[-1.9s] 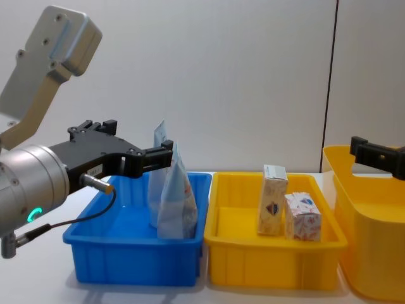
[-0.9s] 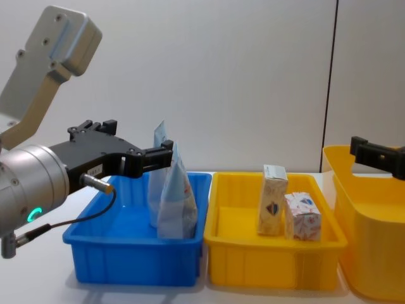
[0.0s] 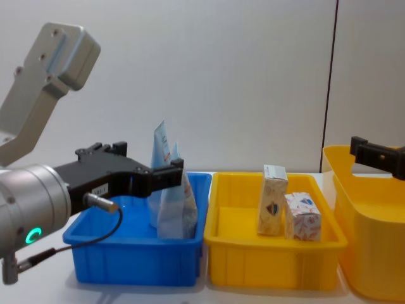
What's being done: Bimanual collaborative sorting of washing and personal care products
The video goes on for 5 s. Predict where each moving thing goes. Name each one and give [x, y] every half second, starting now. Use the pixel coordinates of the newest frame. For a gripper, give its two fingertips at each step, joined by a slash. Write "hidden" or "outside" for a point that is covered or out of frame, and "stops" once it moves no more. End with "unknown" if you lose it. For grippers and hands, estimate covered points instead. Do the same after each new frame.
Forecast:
left gripper: [121, 149]/[179, 172] [131, 147]/[190, 164] [141, 146]/[201, 156] [158, 137]/[217, 143] [175, 125]/[233, 130] [180, 122]/[238, 126] [176, 125]/[233, 129] [172, 129]/[229, 134] [170, 136]/[228, 142] [166, 145]/[223, 152] [159, 156]/[216, 164]

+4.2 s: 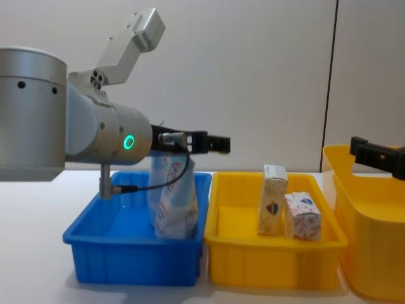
light blue and white tube: [177, 200] [176, 200] [174, 200] [173, 199] [173, 199] [174, 200] [176, 198] [166, 176] [168, 148] [193, 121] [212, 103]
left gripper: [170, 139]/[227, 145] [163, 149]/[220, 157] [157, 160]/[213, 168] [151, 170]/[206, 180] [157, 174]/[200, 181] [172, 178]/[189, 182] [175, 177]/[185, 180] [158, 143]/[168, 144] [155, 114]/[165, 114] [179, 89]/[188, 88] [198, 72]/[206, 71]
right gripper: [355, 146]/[404, 136] [355, 146]/[404, 136] [355, 146]/[404, 136] [355, 146]/[404, 136] [355, 146]/[404, 136] [355, 146]/[404, 136] [355, 146]/[404, 136] [355, 146]/[404, 136] [355, 146]/[404, 136] [355, 146]/[404, 136] [347, 139]/[398, 129]

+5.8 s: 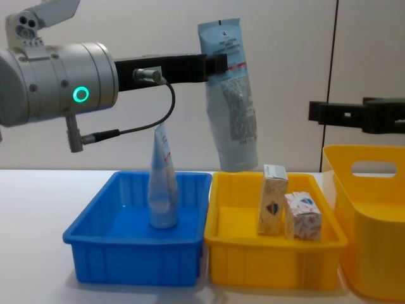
light blue and white tube: [230, 95] [231, 94] [232, 94] [232, 94] [232, 93] [232, 93] [233, 93] [261, 80] [308, 59] [354, 39] hidden
left gripper: [216, 65]/[224, 63] [217, 64]/[225, 62] [218, 63]/[226, 61] [218, 63]/[226, 61] [218, 63]/[226, 61] [216, 64]/[227, 61] [213, 64]/[230, 61] [200, 65]/[241, 61] [192, 65]/[248, 60] stops
right gripper: [313, 111]/[368, 105] [277, 115]/[331, 104] [241, 122]/[295, 105] [219, 125]/[273, 109] [211, 127]/[259, 113] [215, 125]/[249, 115] [221, 123]/[239, 117] [252, 110]/[268, 105] [298, 89]/[315, 86] [342, 70]/[359, 67] outside

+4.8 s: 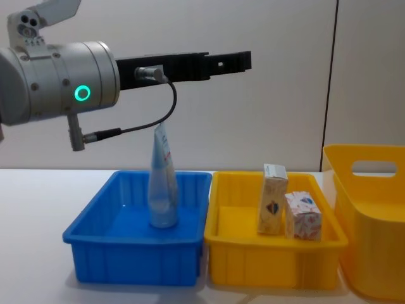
left gripper: [192, 65]/[248, 60] [192, 65]/[248, 60] [192, 65]/[248, 60] [192, 65]/[248, 60] [192, 65]/[248, 60] [192, 65]/[248, 60] [192, 65]/[248, 60] [192, 65]/[248, 60] [176, 82]/[228, 89] [149, 100]/[204, 115] [123, 119]/[179, 141]
right gripper: outside outside outside outside outside outside outside [404, 103]/[404, 98] [389, 117]/[404, 109] [374, 129]/[404, 120] [360, 141]/[404, 131]

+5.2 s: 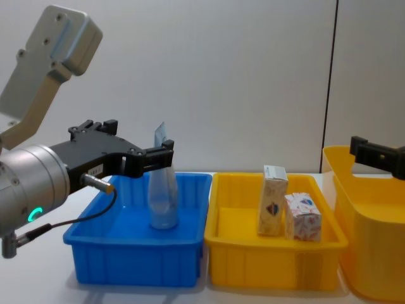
right gripper: [354, 146]/[404, 136] [334, 146]/[388, 136] [313, 145]/[371, 136] [291, 160]/[349, 149] [278, 190]/[336, 174] [275, 214]/[333, 196] [274, 222]/[332, 200] [272, 210]/[331, 190] [268, 206]/[327, 186] [264, 204]/[323, 185] [260, 205]/[319, 186]

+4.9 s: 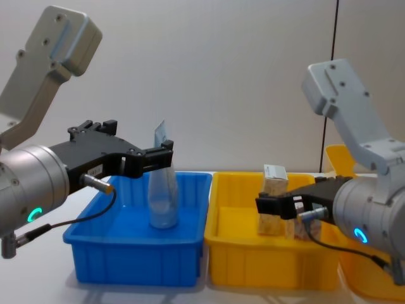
pink patterned soap box: [302, 224] [302, 224] [302, 224] [302, 224] [299, 225] [293, 197] [288, 168] [313, 109] [370, 96] [390, 127] [399, 160]
right gripper: [260, 203]/[319, 184] [259, 212]/[318, 193] [262, 222]/[321, 203] [269, 229]/[323, 211] [282, 228]/[313, 217] [282, 194]/[311, 186] [282, 160]/[308, 154] [310, 99]/[334, 95] [369, 84]/[393, 80] [388, 114]/[404, 110] [395, 148]/[404, 143]

